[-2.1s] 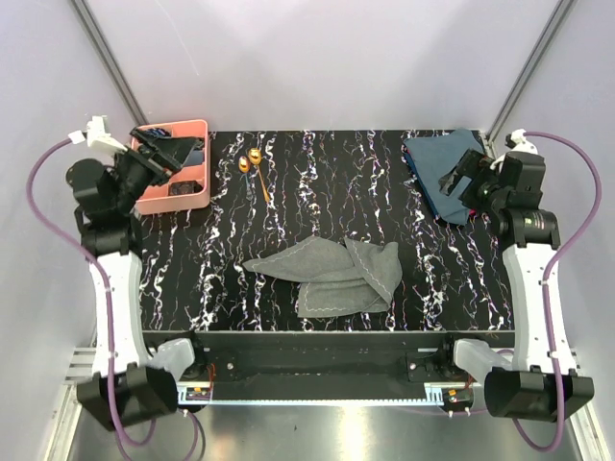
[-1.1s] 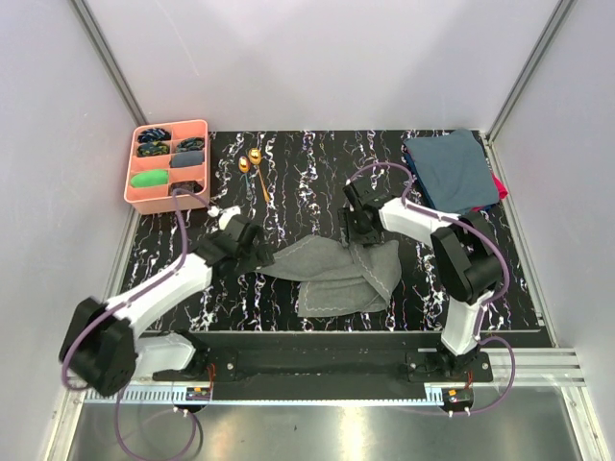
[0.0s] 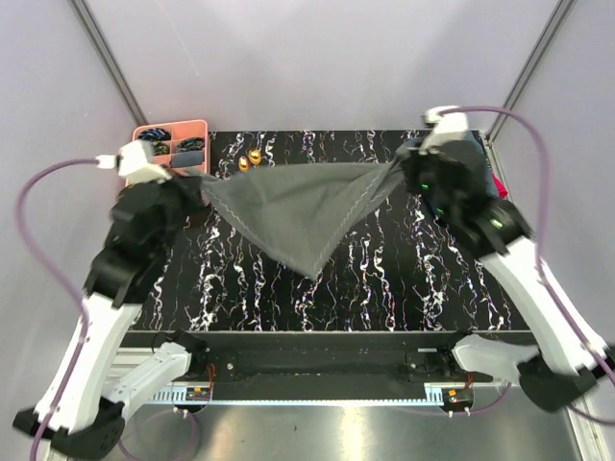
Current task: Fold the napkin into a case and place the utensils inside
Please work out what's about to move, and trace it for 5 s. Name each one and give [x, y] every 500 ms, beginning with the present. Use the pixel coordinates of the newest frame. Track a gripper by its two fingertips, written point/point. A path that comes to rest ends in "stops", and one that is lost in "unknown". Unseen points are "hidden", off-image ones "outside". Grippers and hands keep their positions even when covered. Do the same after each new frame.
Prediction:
gray cloth napkin: [303, 206] [309, 242] [314, 273] [315, 271] [315, 270] [316, 265] [319, 252] [320, 240] [312, 228] [317, 241] [319, 252]
robot's left gripper: [200, 176]/[200, 176] [167, 209]/[167, 209] [223, 228]/[253, 226] [315, 313]/[328, 326] [325, 325]/[336, 337] [331, 328]/[331, 328] [305, 268]/[305, 268] [219, 166]/[219, 166] [155, 144]/[155, 144] [240, 132]/[240, 132] [218, 158]/[247, 155]
robot's right gripper: [405, 162]/[405, 162] [428, 172]/[428, 172] [389, 213]/[389, 213] [402, 218]/[402, 218] [400, 219]/[400, 219] [399, 219]/[399, 219] [407, 216]/[407, 216] [416, 189]/[416, 189] [465, 196]/[465, 196] [407, 164]/[407, 164] [405, 159]/[433, 162]

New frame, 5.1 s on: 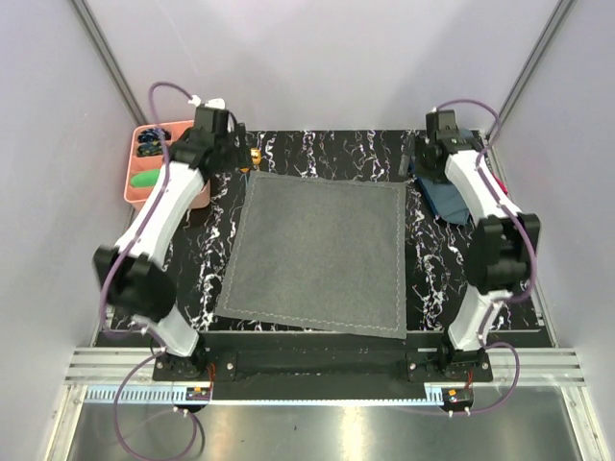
gray cloth napkin: [319, 255] [319, 255] [319, 255] [320, 253] [326, 245] [330, 239] stops
robot's left gripper: [218, 168]/[247, 162] [256, 255]/[280, 252] [242, 257]/[269, 247] [222, 262]/[249, 245] [216, 276]/[241, 256] [231, 311]/[247, 300] [232, 312]/[245, 302] [236, 308]/[237, 307] [238, 296]/[238, 296] [242, 291]/[242, 291] [242, 290]/[242, 290]
robot's right gripper: [403, 176]/[431, 182] [379, 220]/[403, 225] [374, 193]/[397, 194] [371, 201]/[389, 204] [372, 179]/[393, 182] [401, 209]/[430, 221] [428, 246]/[452, 264] [429, 275]/[450, 298] [421, 293]/[432, 305] [414, 293]/[424, 304] [414, 300]/[425, 311]

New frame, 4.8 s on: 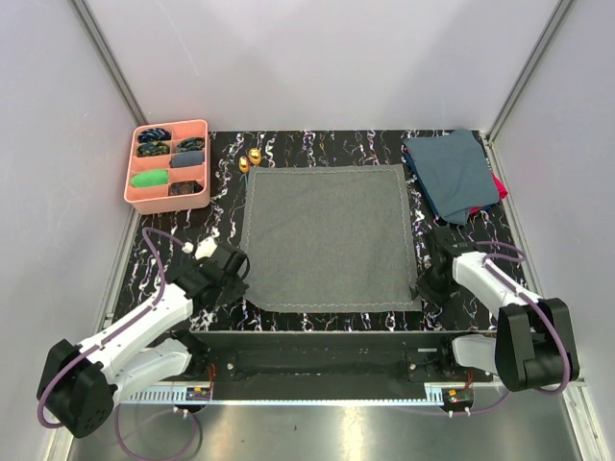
gray cloth napkin: [330, 239] [330, 239] [330, 239] [329, 236] [326, 232] [324, 224] [322, 212] [325, 268] [327, 274] [325, 270] [322, 256]
robot's left gripper: [242, 291]/[242, 291] [242, 288]/[242, 288] [241, 287]/[241, 287] [236, 271]/[236, 271] [235, 267]/[235, 267] [234, 265]/[234, 265] [191, 197]/[191, 197] [158, 195]/[158, 195] [229, 172]/[229, 172] [239, 174]/[239, 174] [226, 170]/[226, 170]
robot's right gripper: [415, 299]/[424, 309] [415, 300]/[421, 306] [415, 298]/[420, 305] [408, 299]/[419, 312] [411, 294]/[414, 298] [412, 284]/[412, 284] [452, 199]/[452, 199] [489, 207]/[489, 207] [421, 188]/[421, 188] [405, 181]/[405, 181] [401, 163]/[401, 163]

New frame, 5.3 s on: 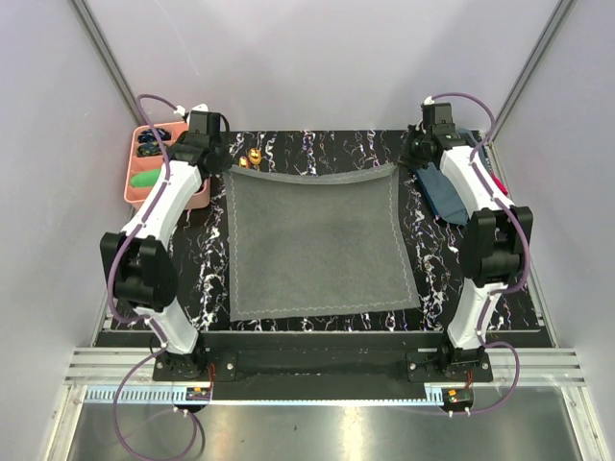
gray cloth napkin: [319, 245] [319, 246] [320, 259] [322, 261] [323, 263] [323, 263] [323, 263] [323, 263] [323, 263] [325, 262] [328, 262]
robot's left gripper: [225, 164]/[225, 164] [231, 194]/[231, 194] [230, 268]/[230, 268] [230, 283]/[230, 283] [231, 292]/[231, 292] [232, 295]/[232, 295] [220, 303]/[240, 290] [258, 246]/[260, 244] [253, 232]/[254, 231] [240, 231]/[243, 229] [305, 218]/[305, 218]
robot's right gripper: [397, 162]/[397, 162] [397, 194]/[397, 194] [404, 252]/[404, 252] [415, 274]/[415, 274] [414, 286]/[414, 286] [413, 290]/[413, 290] [408, 279]/[424, 291] [392, 236]/[407, 246] [386, 222]/[394, 226] [390, 215]/[404, 222] [342, 213]/[345, 215]

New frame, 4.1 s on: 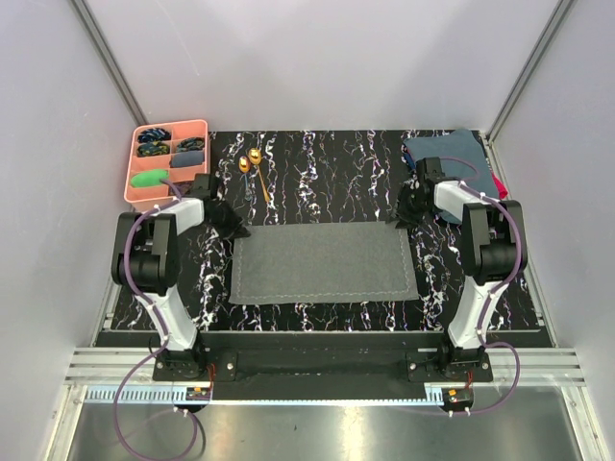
gray cloth napkin: [323, 263] [326, 262] [329, 261] [332, 260] [332, 260] [332, 260] [332, 260] [335, 257] [340, 257] [327, 256] [316, 255]
robot's left gripper: [248, 234]/[248, 233] [247, 224]/[250, 221] [310, 227]/[310, 226] [305, 216]/[307, 215] [303, 226]/[306, 224] [302, 236]/[305, 234] [303, 236]/[307, 235] [328, 247]/[329, 246] [350, 250]/[350, 250] [313, 239]/[315, 238] [270, 248]/[271, 247]
robot's right gripper: [389, 222]/[397, 226] [386, 206]/[400, 214] [337, 219]/[339, 221] [372, 216]/[388, 225] [409, 253]/[432, 261] [413, 258]/[427, 263] [415, 258]/[415, 258] [418, 249]/[418, 249] [413, 235]/[413, 235] [361, 220]/[361, 220] [306, 223]/[306, 223]

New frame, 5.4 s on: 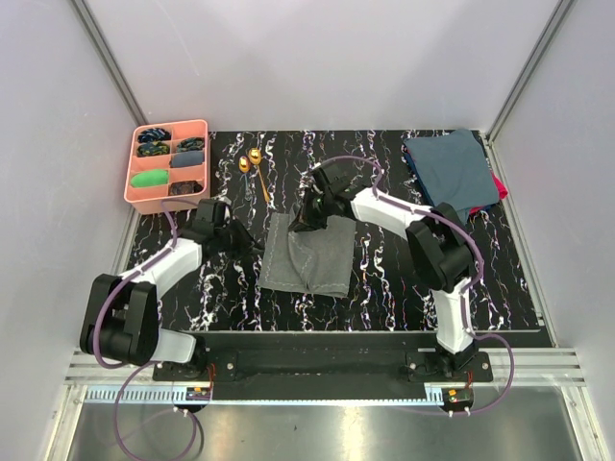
robot's left gripper: [262, 250]/[263, 249] [260, 251]/[261, 250] [254, 251]/[258, 248] [259, 245]/[270, 237] [260, 255]/[268, 250] [255, 254]/[264, 248] [239, 256]/[255, 245] [246, 267]/[261, 257] [250, 276]/[258, 271] [253, 274]/[256, 272] [257, 270]/[257, 270]
robot's right gripper: [291, 230]/[291, 230] [284, 234]/[284, 234] [270, 234]/[279, 238] [309, 239]/[322, 243] [298, 259]/[312, 264] [293, 260]/[296, 261] [271, 285]/[281, 285] [305, 284]/[314, 285] [320, 282]/[330, 282] [324, 285]/[335, 285] [324, 285]/[333, 285]

